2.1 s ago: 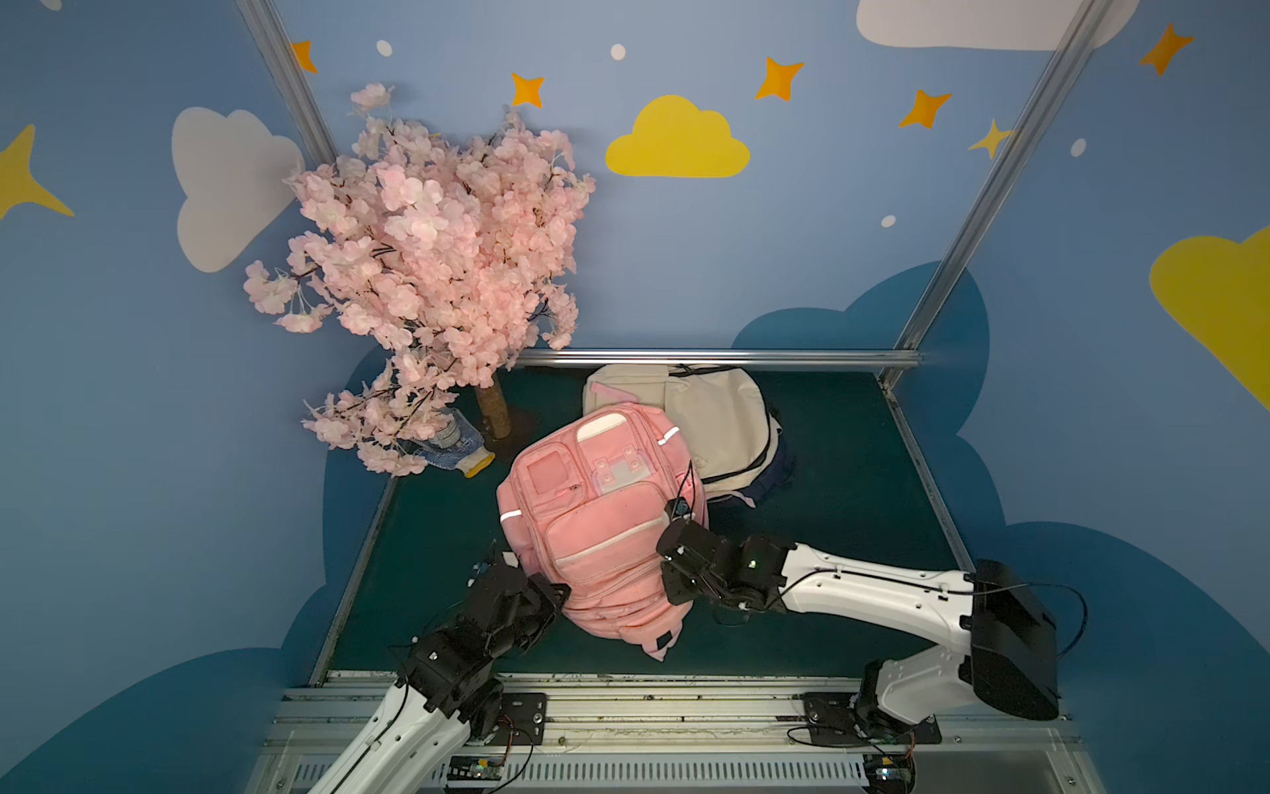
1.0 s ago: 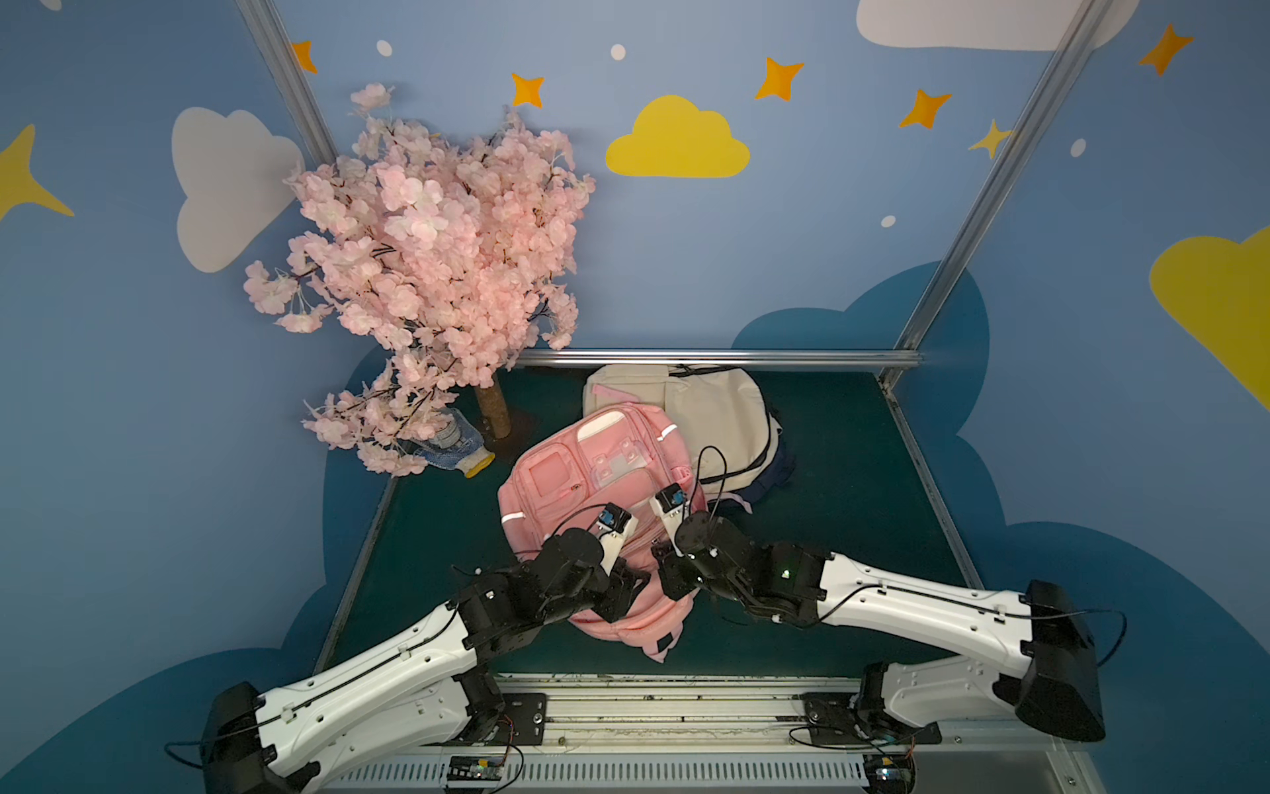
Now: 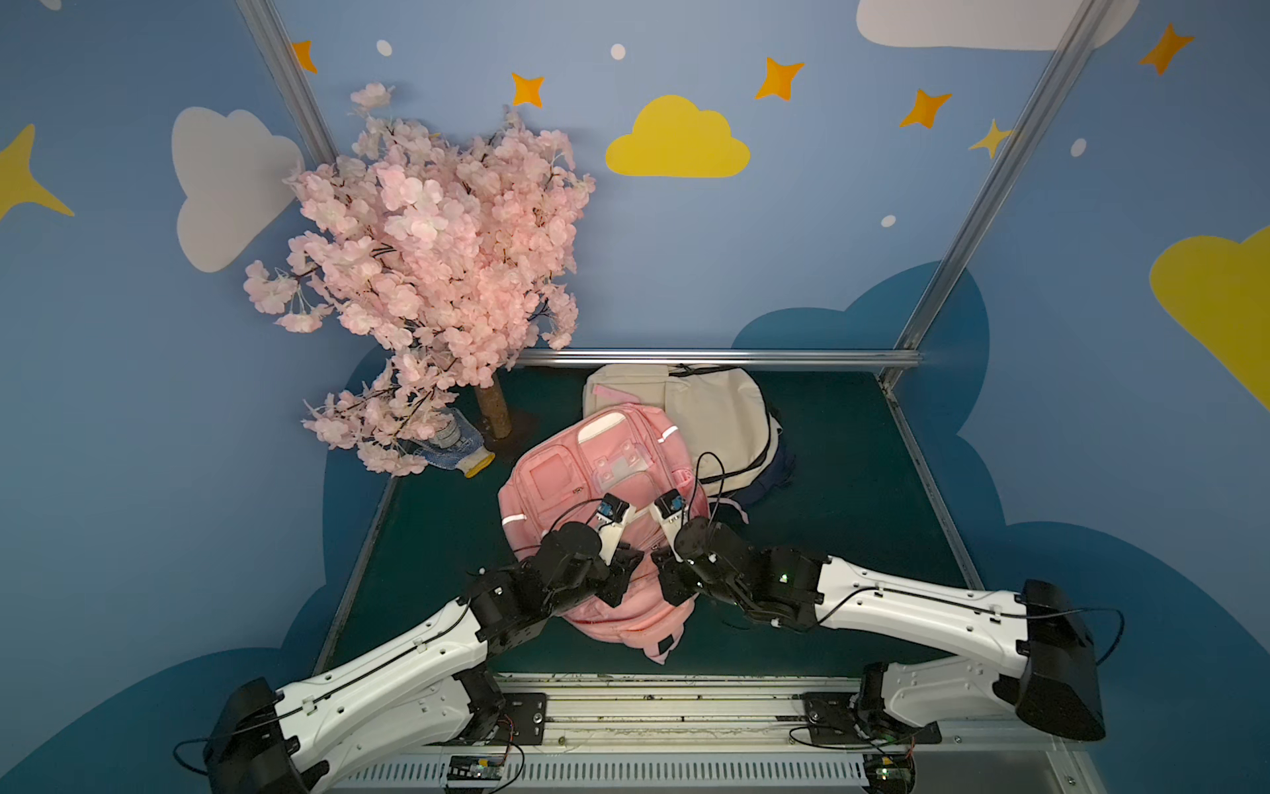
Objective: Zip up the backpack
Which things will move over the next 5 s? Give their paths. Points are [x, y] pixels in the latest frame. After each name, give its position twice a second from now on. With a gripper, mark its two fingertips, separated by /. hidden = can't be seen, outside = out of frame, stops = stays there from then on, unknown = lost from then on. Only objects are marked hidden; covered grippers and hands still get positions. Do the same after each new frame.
robot's left gripper: [630, 546]/[641, 553] [633, 559]/[634, 559] [631, 556]/[632, 557] [629, 552]/[647, 564] [642, 555]/[652, 562] [643, 561]/[644, 562] [652, 569]/[653, 569] [658, 577]/[659, 577] [656, 577]/[657, 577] [664, 573]/[665, 574] [687, 569]/[709, 582]
robot's right gripper: [653, 557]/[653, 557] [667, 545]/[667, 545] [676, 534]/[676, 533] [670, 540]/[670, 540] [663, 552]/[663, 552] [675, 543]/[676, 543] [689, 519]/[690, 518] [678, 485]/[679, 485] [684, 459]/[704, 454] [711, 524]/[738, 523] [707, 555]/[736, 563]

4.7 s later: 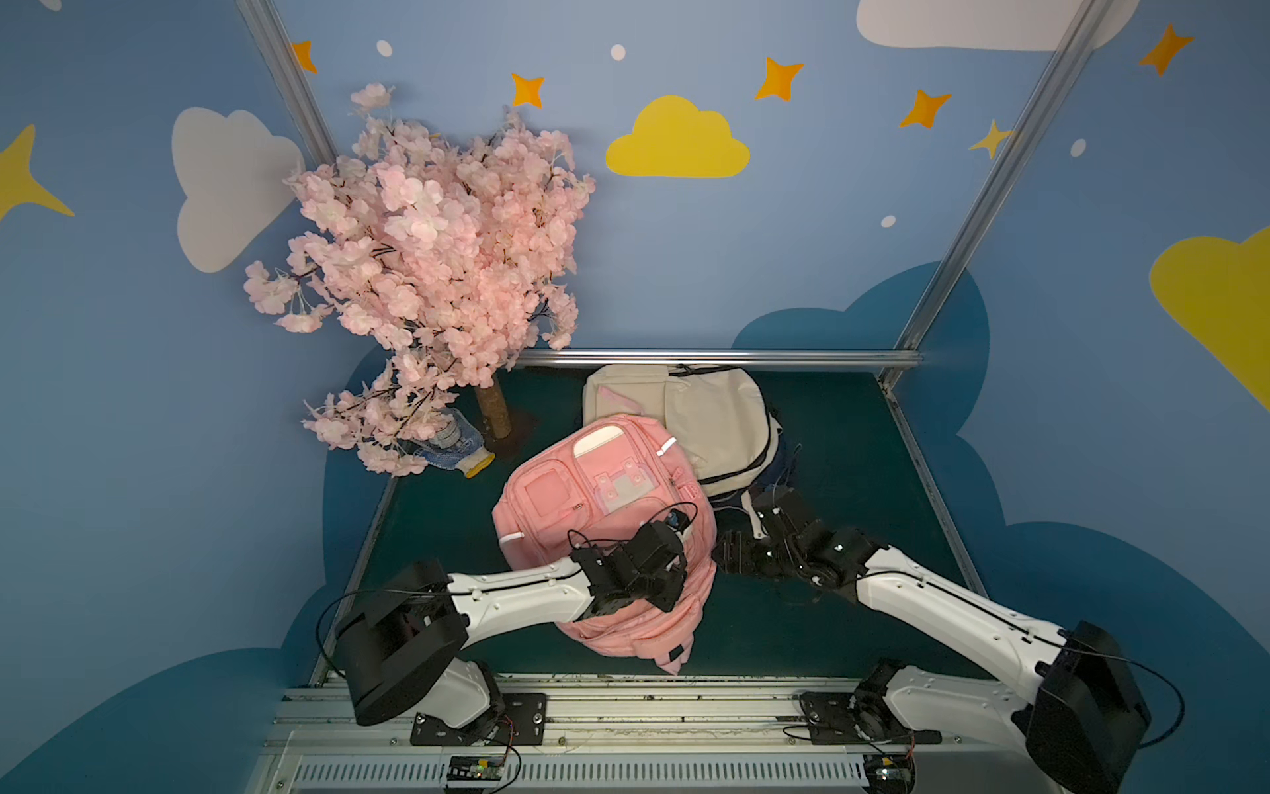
pink backpack: [607, 538] [614, 540] [617, 540] [615, 539] [614, 528] [625, 519] [638, 514] stops
robot's left gripper: [677, 574]/[680, 576] [632, 543]/[666, 551] [510, 564]/[542, 544] [543, 551]/[552, 545] [540, 548]/[541, 547] [583, 554]/[584, 553] [602, 570]/[603, 570] [596, 576]/[609, 567] [570, 622]/[585, 607] [580, 611]/[592, 599] [585, 602]/[586, 602]
robot's right gripper: [714, 553]/[744, 557] [697, 557]/[727, 566] [686, 569]/[719, 577] [685, 579]/[700, 582] [702, 541]/[703, 541] [719, 462]/[720, 462] [688, 448]/[721, 447] [665, 606]/[689, 588] [619, 641]/[638, 618] [631, 633]/[646, 618] [632, 624]/[647, 611]

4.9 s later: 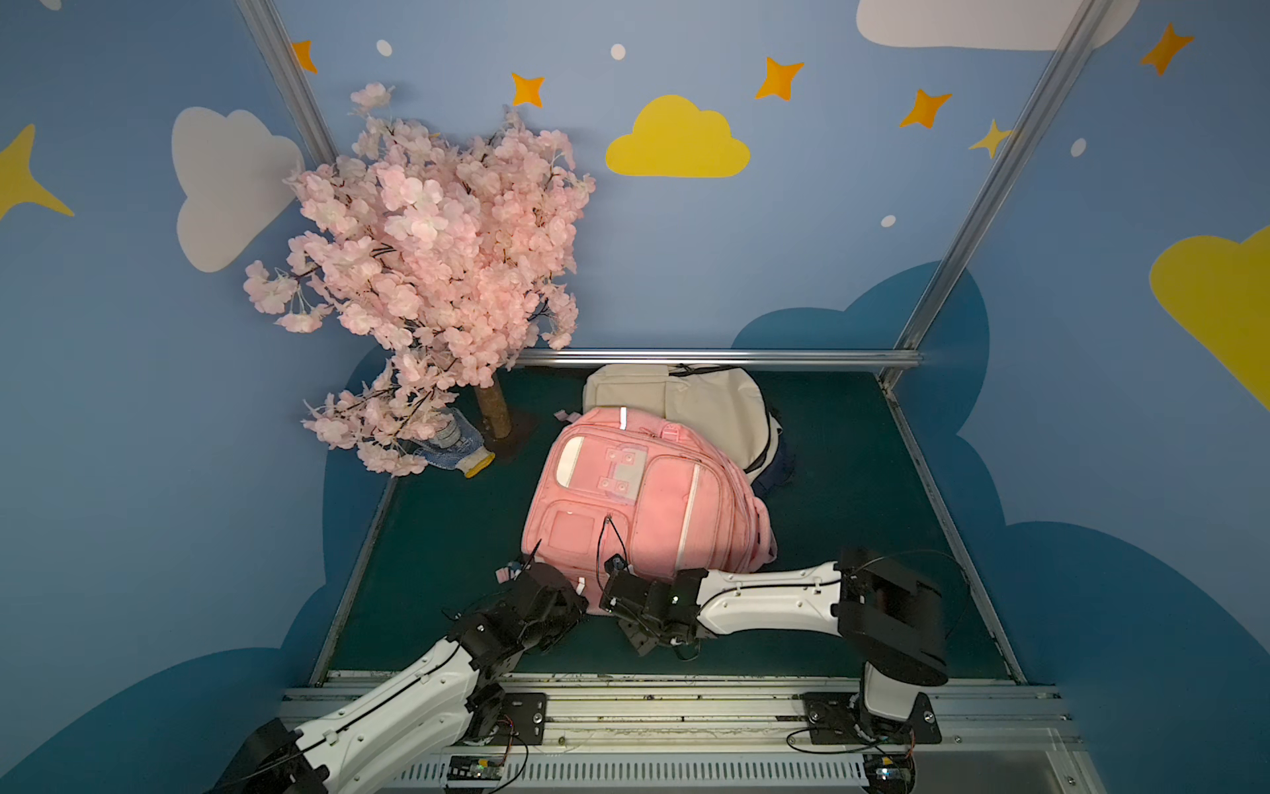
pink backpack: [643, 510] [643, 510] [642, 509] [637, 507] [628, 513] [619, 516] [613, 519] [605, 522] [585, 524] stops
robot's left gripper: [585, 603]/[586, 602] [587, 601]/[587, 601] [583, 597]/[583, 597] [569, 590]/[569, 589] [564, 614]/[585, 592] [572, 617]/[580, 607] [557, 600]/[557, 600] [547, 589]/[548, 588] [524, 623]/[543, 596] [545, 642]/[556, 626] [553, 622]/[553, 622]
robot's right gripper: [633, 625]/[648, 612] [629, 618]/[636, 611] [634, 611]/[635, 610] [685, 602]/[686, 602] [646, 611]/[647, 611] [632, 631]/[633, 630] [667, 626]/[667, 625] [683, 617]/[684, 617] [614, 632]/[614, 632] [611, 632]/[611, 632] [633, 624]/[634, 624]

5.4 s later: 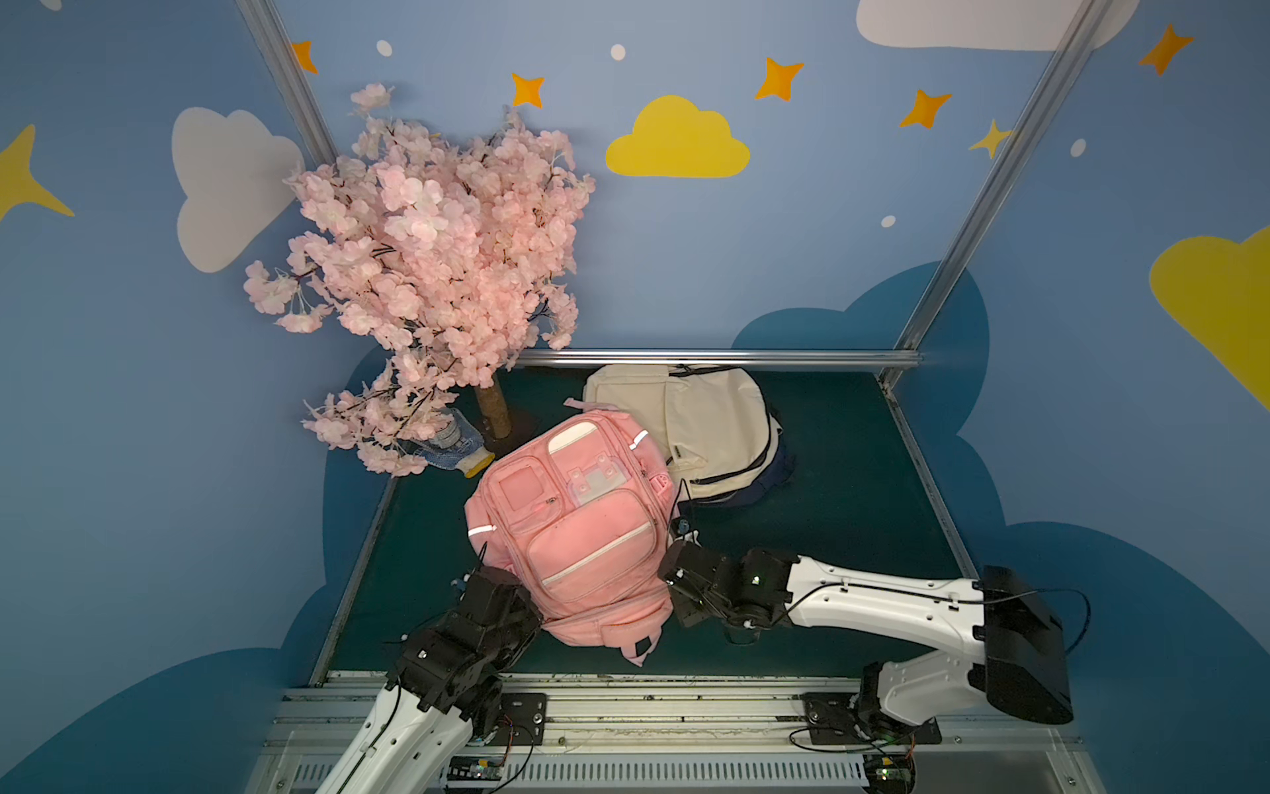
pink backpack: [577, 528] [577, 528] [577, 526] [580, 531] [580, 537] [575, 543] [579, 546] [586, 528] [590, 498] [625, 483] [651, 474]
robot's left gripper: [538, 615]/[538, 615] [562, 558]/[592, 551] [625, 564]/[648, 575] [652, 575]/[654, 576] [651, 585]/[651, 586] [647, 570]/[666, 584] [660, 572]/[661, 573] [663, 571]/[664, 572] [639, 501]/[640, 501] [640, 382]/[641, 382] [636, 361]/[637, 361]
robot's right gripper: [686, 586]/[687, 586] [665, 565]/[665, 565] [663, 560]/[663, 560] [668, 560]/[668, 559] [690, 531]/[691, 531] [664, 547]/[665, 546] [680, 526]/[680, 525] [678, 485]/[678, 484] [713, 450]/[751, 437] [691, 552]/[720, 521] [686, 576]/[711, 537]

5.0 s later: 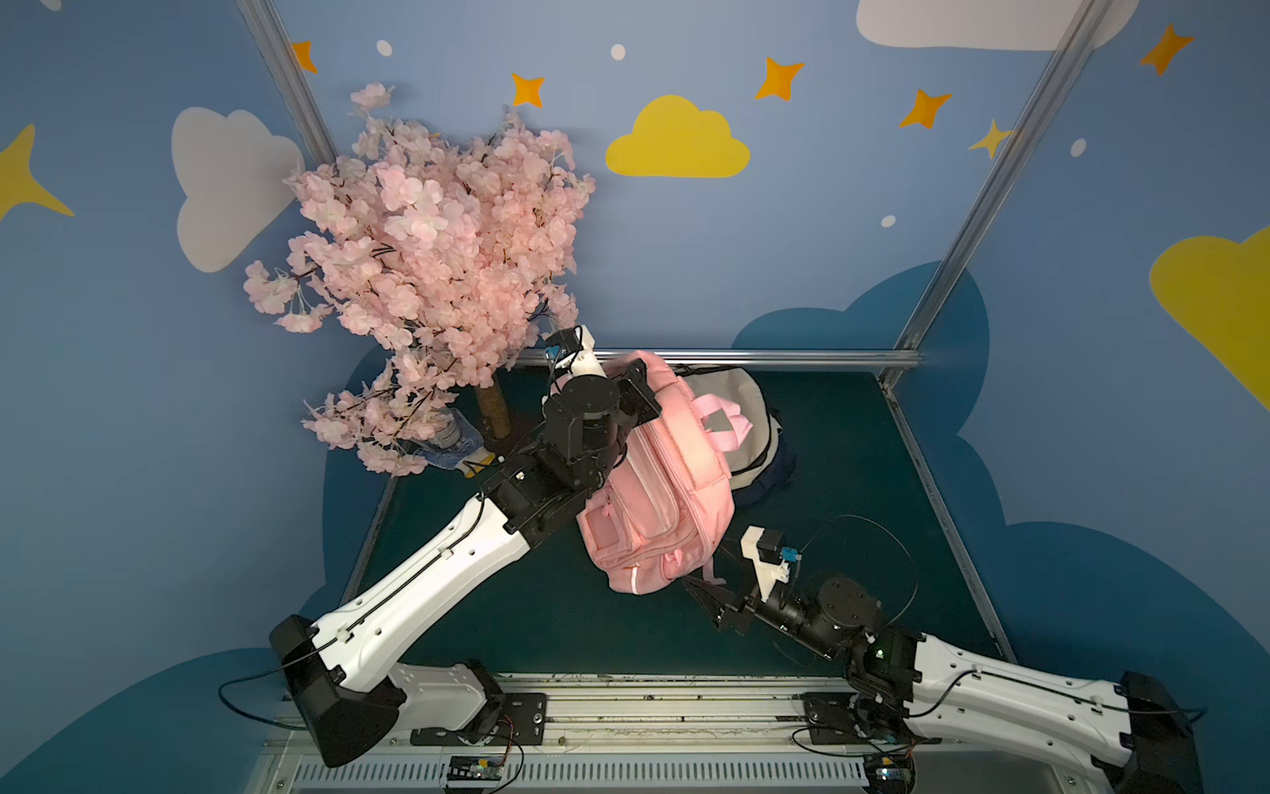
pink backpack: [651, 474] [645, 470] [635, 476] [601, 541] [589, 556] [540, 542] [508, 541] stops
robot's left gripper: [636, 361]/[637, 361] [619, 361]/[620, 360] [564, 377]/[566, 375] [544, 426]/[548, 424] [518, 516]/[560, 495] [493, 611]/[530, 584] [475, 607]/[501, 581] [476, 573]/[510, 545] [572, 480]/[616, 468] [579, 438]/[618, 427] [596, 430]/[604, 427]
robot's right gripper: [686, 576]/[711, 537] [696, 525]/[708, 515] [721, 483]/[721, 483] [688, 499]/[689, 499] [676, 506]/[677, 506] [613, 485]/[614, 485] [579, 481]/[585, 481] [604, 446]/[639, 446] [734, 442]/[770, 452] [748, 450]/[778, 462] [748, 448]/[748, 448]

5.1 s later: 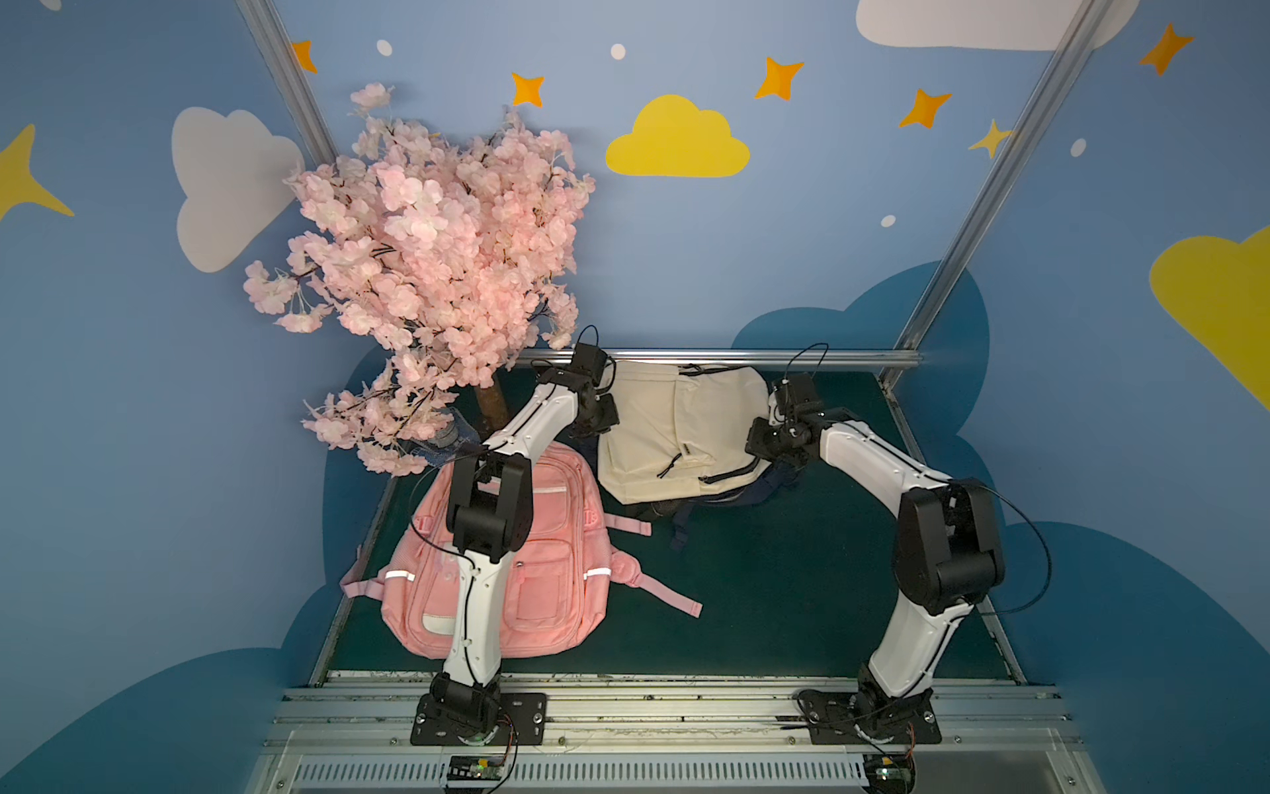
beige backpack: [683, 431] [670, 459] [658, 487] [652, 502] [656, 503] [661, 503] [665, 492] [674, 494] stops
robot's left gripper: [604, 426]/[607, 425] [630, 411]/[632, 411] [594, 512]/[596, 512] [578, 594]/[613, 582] [531, 515]/[578, 498] [554, 513]/[576, 503] [578, 555]/[580, 554] [590, 558]/[610, 553] [691, 519]/[715, 523] [700, 514]/[711, 516] [706, 516]/[706, 516]
robot's right gripper: [751, 447]/[752, 447] [772, 423]/[773, 423] [758, 451]/[758, 451] [719, 463]/[748, 466] [745, 504]/[783, 514] [715, 539]/[740, 555] [724, 507]/[728, 509] stops

